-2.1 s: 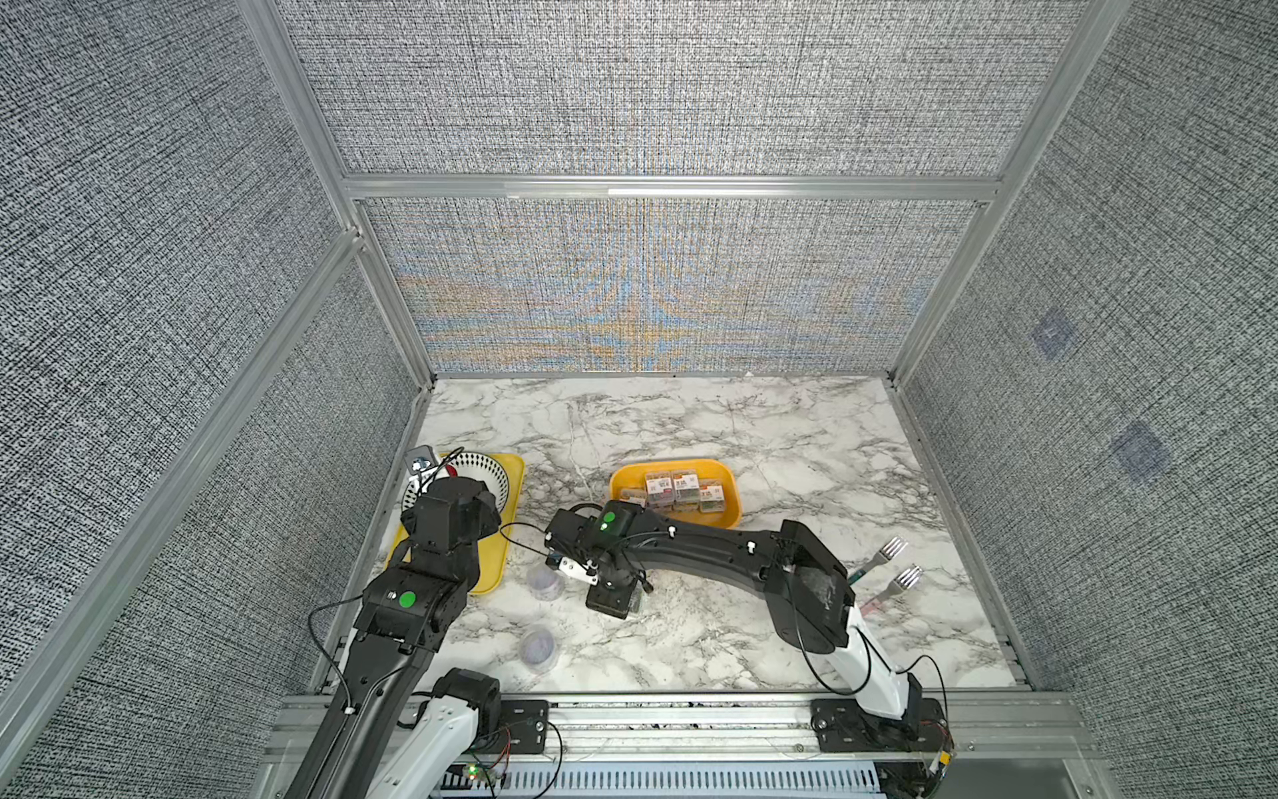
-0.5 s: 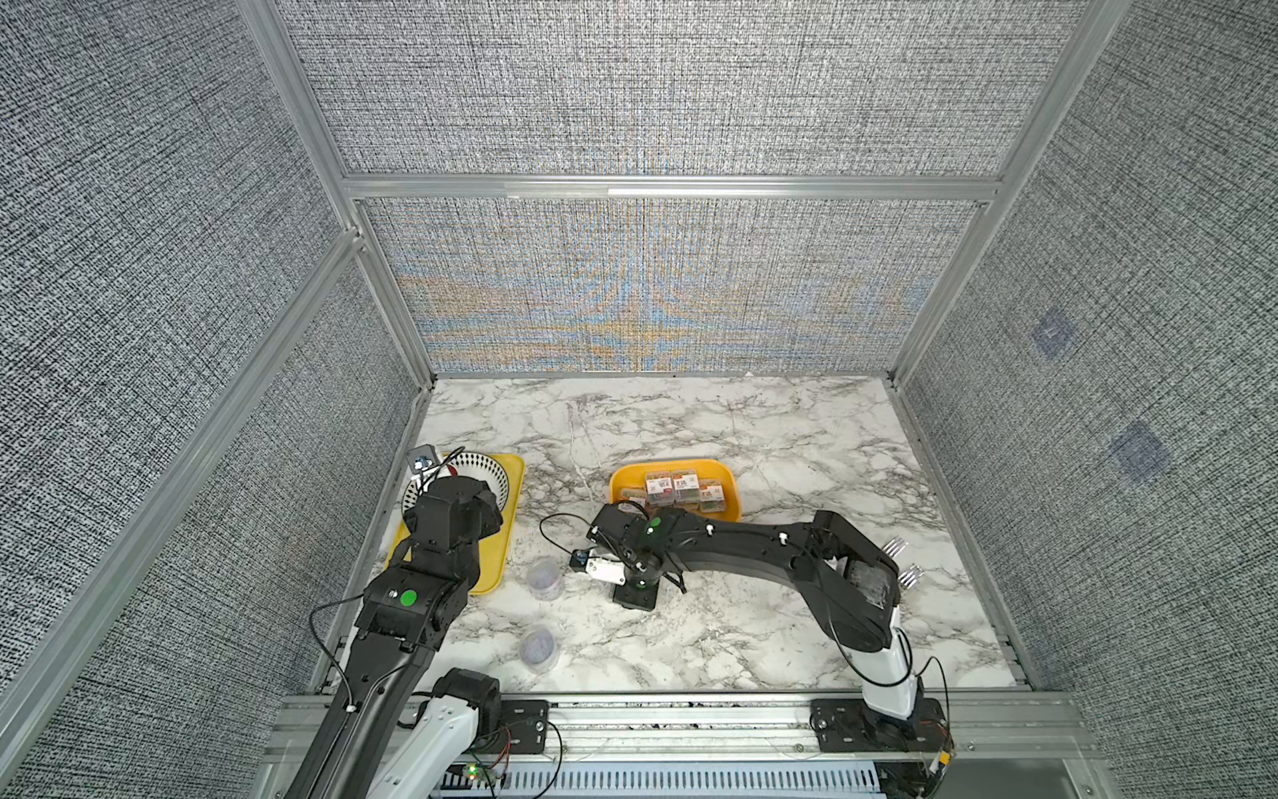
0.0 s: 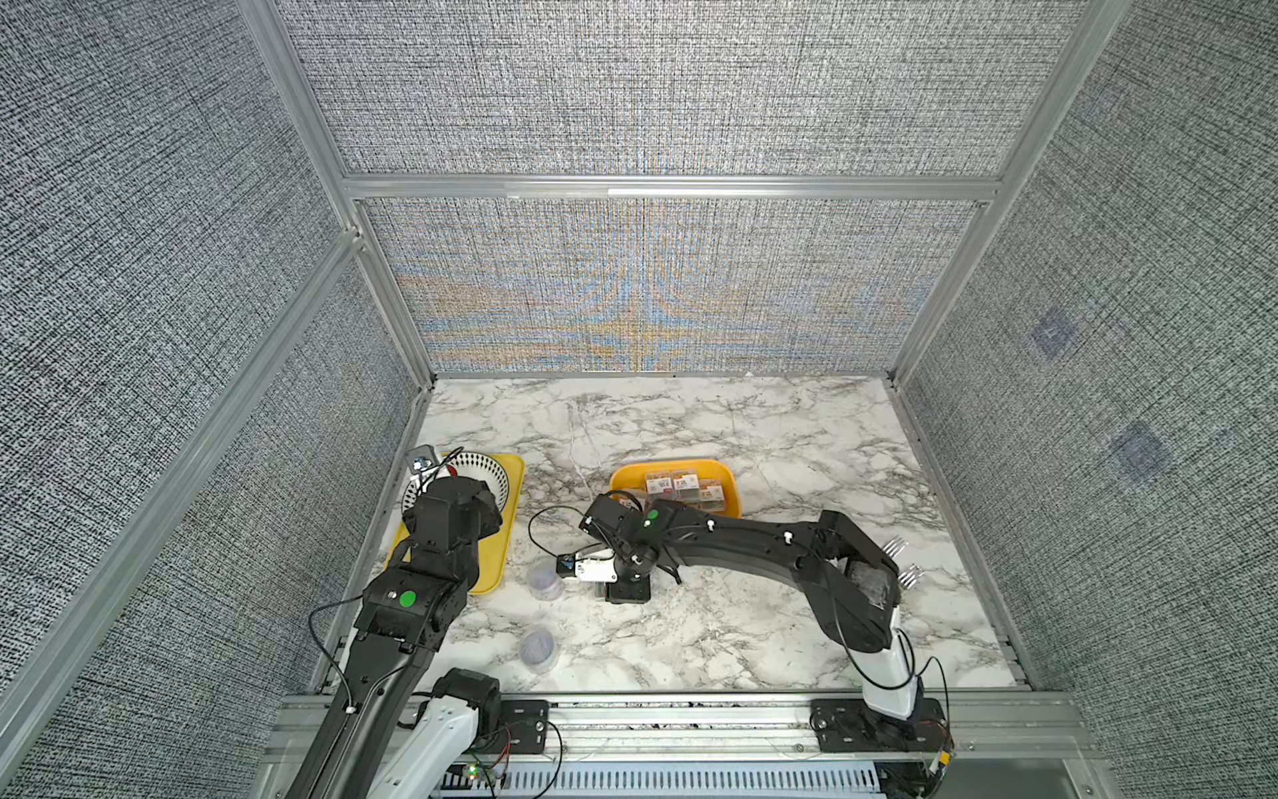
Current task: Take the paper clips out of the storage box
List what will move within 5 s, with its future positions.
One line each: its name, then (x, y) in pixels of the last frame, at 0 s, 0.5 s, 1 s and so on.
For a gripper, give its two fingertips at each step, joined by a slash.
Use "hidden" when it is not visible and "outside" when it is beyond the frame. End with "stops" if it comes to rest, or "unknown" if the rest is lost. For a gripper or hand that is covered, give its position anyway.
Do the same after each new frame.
robot's left gripper: (434, 500)/(477, 484) (434, 500)/(477, 484) (433, 500)/(476, 484) (433, 501)/(475, 484) (432, 501)/(475, 484) (434, 500)/(476, 484) (527, 480)/(559, 476) (620, 487)/(650, 493) (631, 499)/(662, 509) (618, 501)/(655, 515) (618, 497)/(653, 510)
robot's right gripper: (615, 600)/(615, 573) (613, 601)/(611, 574) (612, 603)/(612, 577) (609, 602)/(609, 571) (607, 603)/(607, 560) (614, 549)/(626, 506) (715, 497)/(751, 479) (774, 509)/(815, 501) stops

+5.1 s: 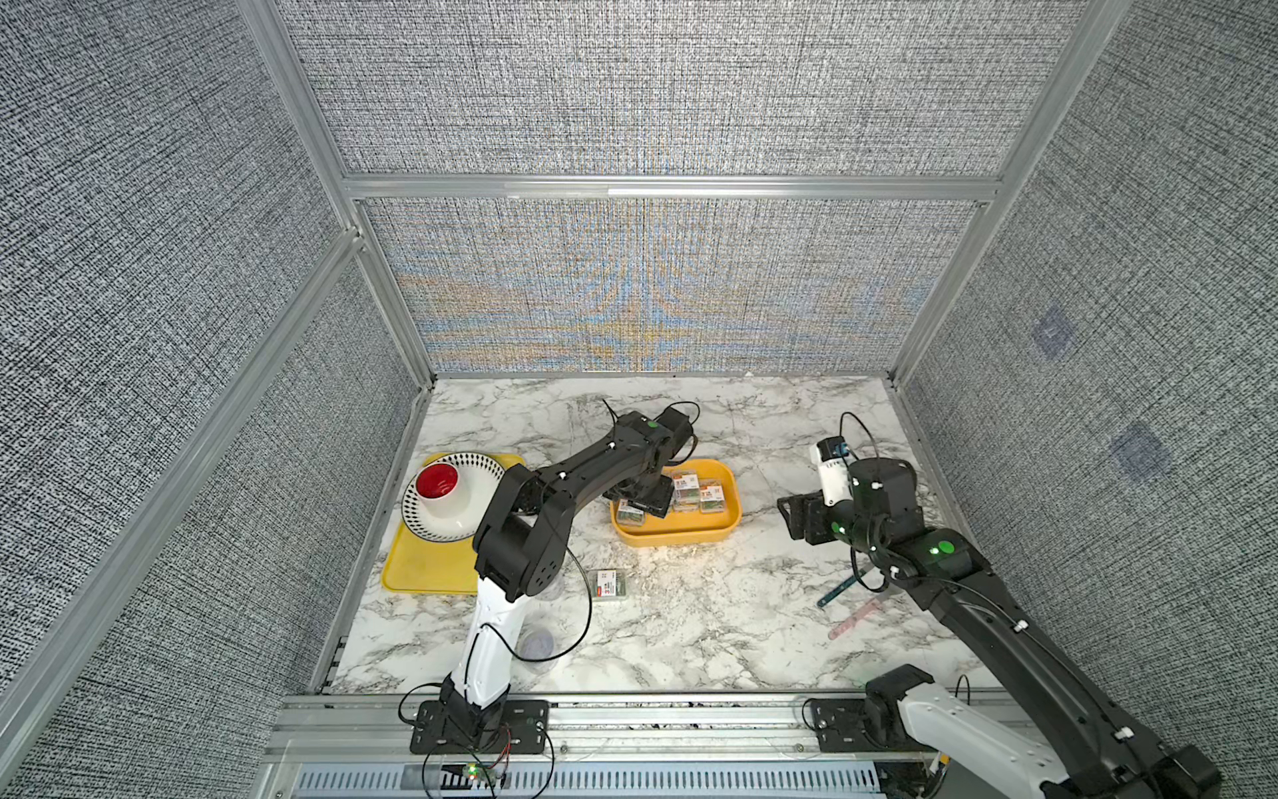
robot's left gripper: (618, 499)/(653, 512) (621, 501)/(650, 510) (620, 500)/(651, 510) (622, 499)/(649, 507) (625, 454)/(652, 465) (602, 541)/(614, 570) (621, 592)/(622, 623) (619, 614)/(617, 645) (619, 612)/(619, 642) (613, 623)/(614, 653) (614, 626)/(616, 656)
robot's right gripper: (779, 503)/(819, 495) (778, 503)/(819, 495) (778, 503)/(818, 495) (778, 504)/(818, 496) (779, 499)/(819, 490) (783, 479)/(824, 470) (778, 479)/(818, 471) stops

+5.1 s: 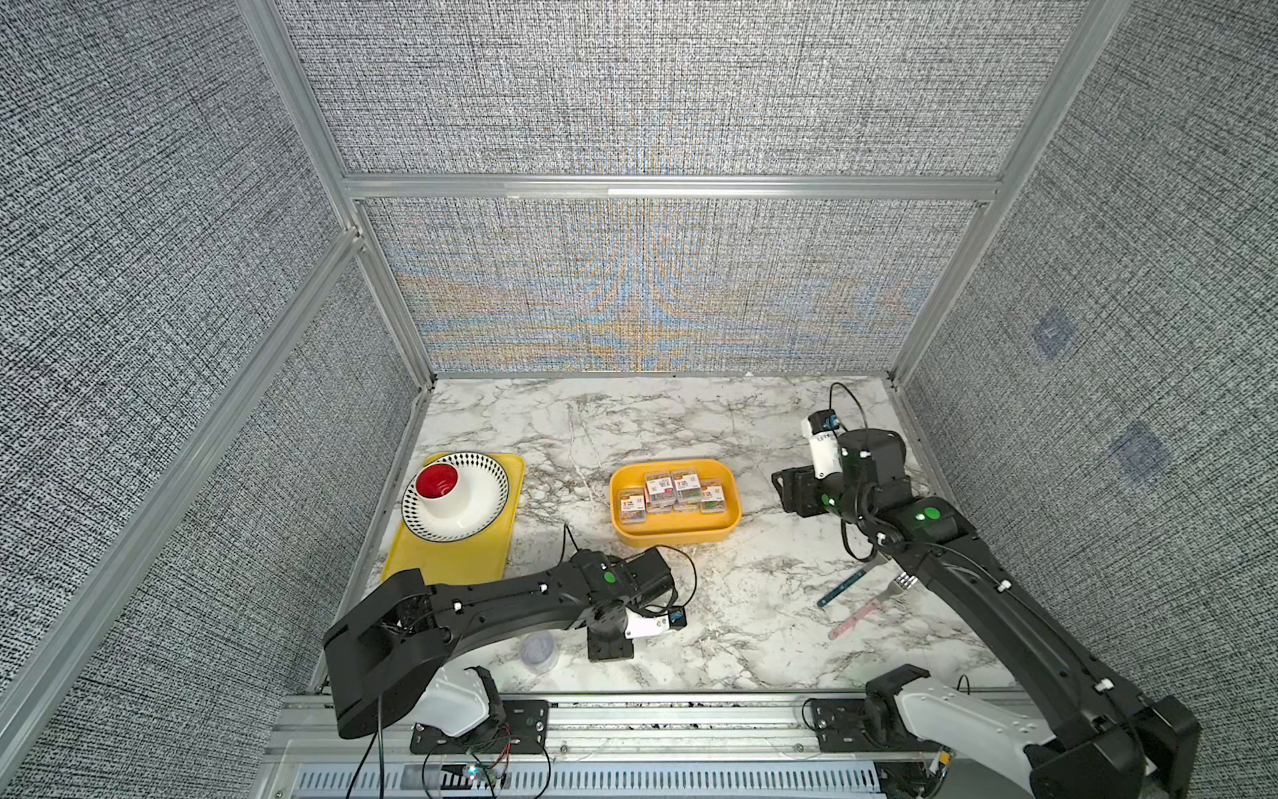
robot's left gripper: (615, 626)/(616, 656) (616, 632)/(616, 663) (614, 632)/(614, 668) (612, 633)/(613, 668) (612, 635)/(612, 668) (612, 632)/(610, 676) (613, 619)/(610, 676) (618, 565)/(622, 630) (543, 464)/(585, 488) (495, 489)/(538, 488) (496, 490)/(538, 488)
robot's right gripper: (773, 477)/(812, 470) (774, 477)/(812, 469) (774, 477)/(812, 469) (774, 477)/(812, 469) (773, 477)/(811, 470) (772, 478)/(810, 470) (771, 478)/(809, 471) (769, 470)/(807, 462) (717, 486)/(748, 461) (688, 516)/(698, 478) (661, 491)/(670, 462)

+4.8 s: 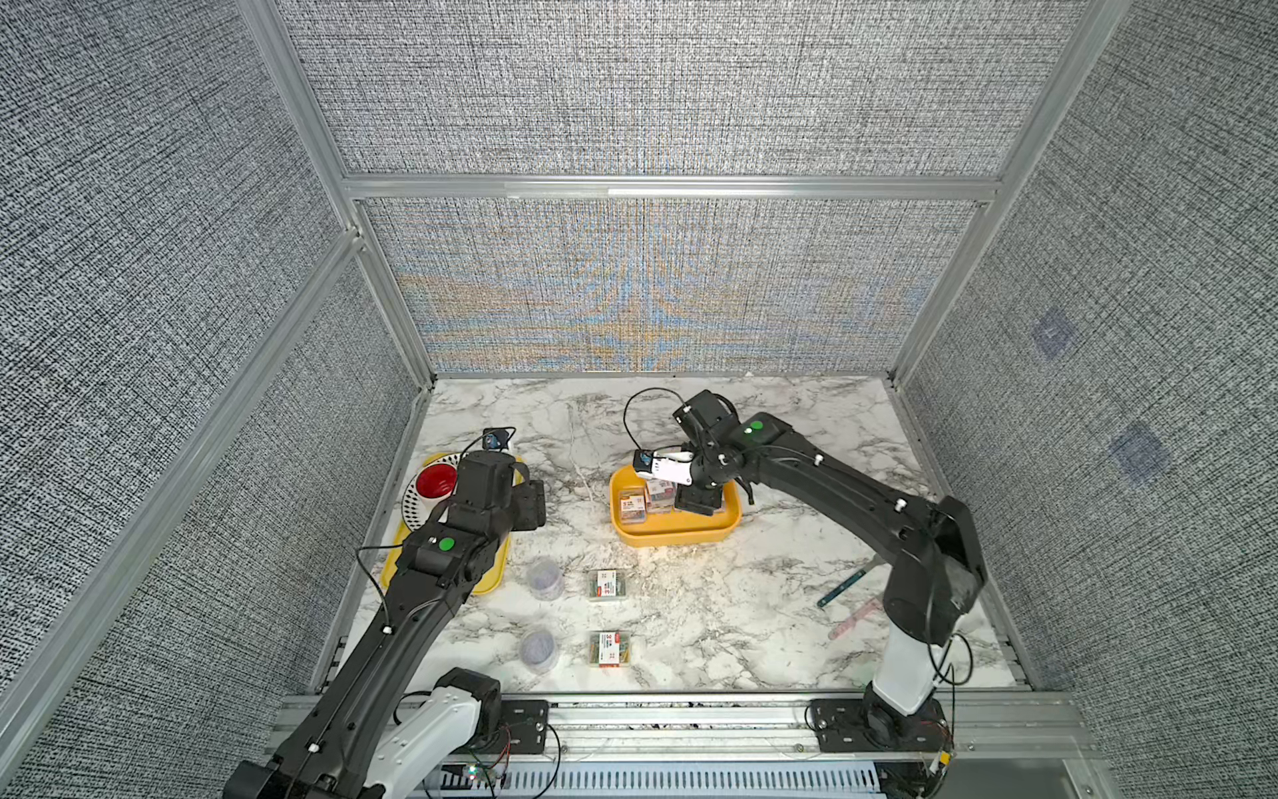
clear paper clip box: (661, 491) (661, 491) (661, 491) (661, 491) (661, 491) (661, 491) (661, 491) (661, 491) (662, 486) (676, 509) (679, 540)
robot's right gripper: (679, 506)/(683, 470) (646, 488)/(666, 468) (642, 479)/(670, 469) (642, 483)/(669, 477) (650, 490)/(678, 483) (645, 489)/(675, 481) (647, 489)/(672, 483) (647, 490)/(672, 483) (651, 471)/(671, 458) (692, 514)/(694, 486) (684, 558)/(680, 527)

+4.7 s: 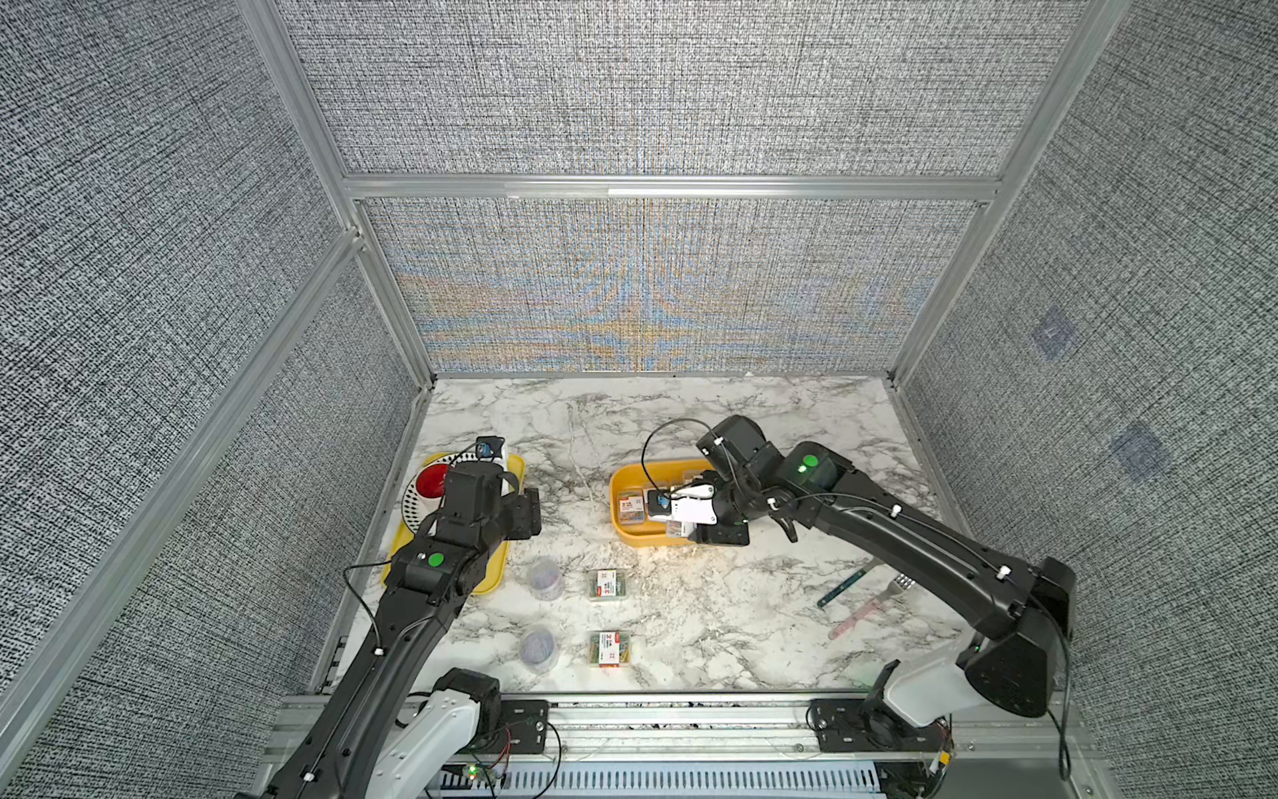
clear paper clip box: (685, 525) (673, 553) (661, 571) stops
robot's right gripper: (691, 537)/(689, 506) (675, 568)/(670, 537) (669, 585)/(664, 555) (668, 592)/(665, 563) (667, 599)/(663, 564) (667, 602)/(663, 564) (665, 596)/(663, 568) (665, 595)/(664, 569) (666, 599)/(666, 566) (660, 584)/(661, 540) (682, 499)/(706, 470)

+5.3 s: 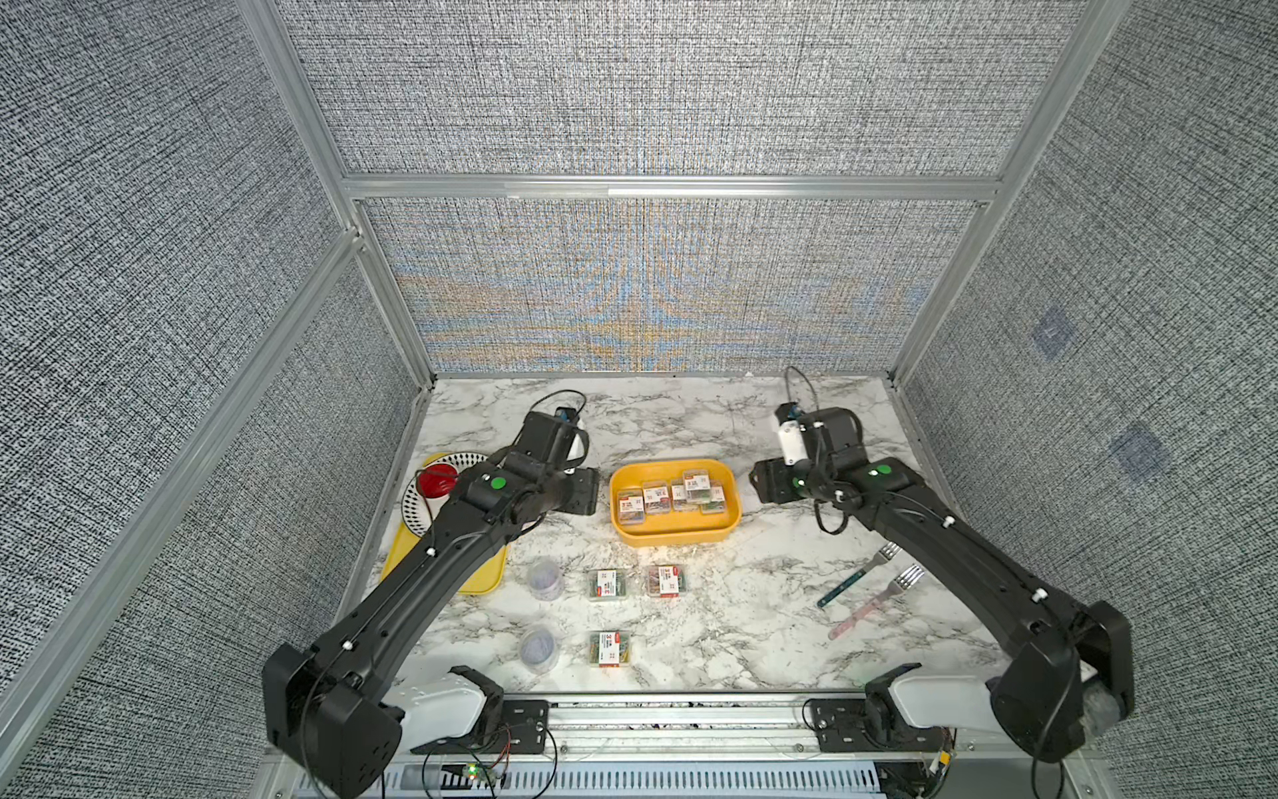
clear paper clip box: (697, 487) (697, 487) (697, 487) (697, 487) (697, 487) (697, 487) hidden hidden hidden (679, 651) hidden
robot's left gripper: (560, 481)/(597, 486) (678, 462)/(710, 471) (684, 486)/(715, 489) (687, 488)/(718, 490) (686, 490)/(712, 491) (691, 481)/(716, 483) (677, 492)/(701, 512) (667, 575)/(679, 603) (669, 614)/(677, 642) (669, 628)/(676, 657) (666, 628)/(671, 658)
robot's right gripper: (751, 477)/(789, 470) (825, 491)/(864, 502) (823, 490)/(860, 501) (820, 496)/(857, 508) (820, 497)/(856, 509) (819, 497)/(854, 509) (820, 486)/(854, 495) (820, 474)/(855, 473) stops

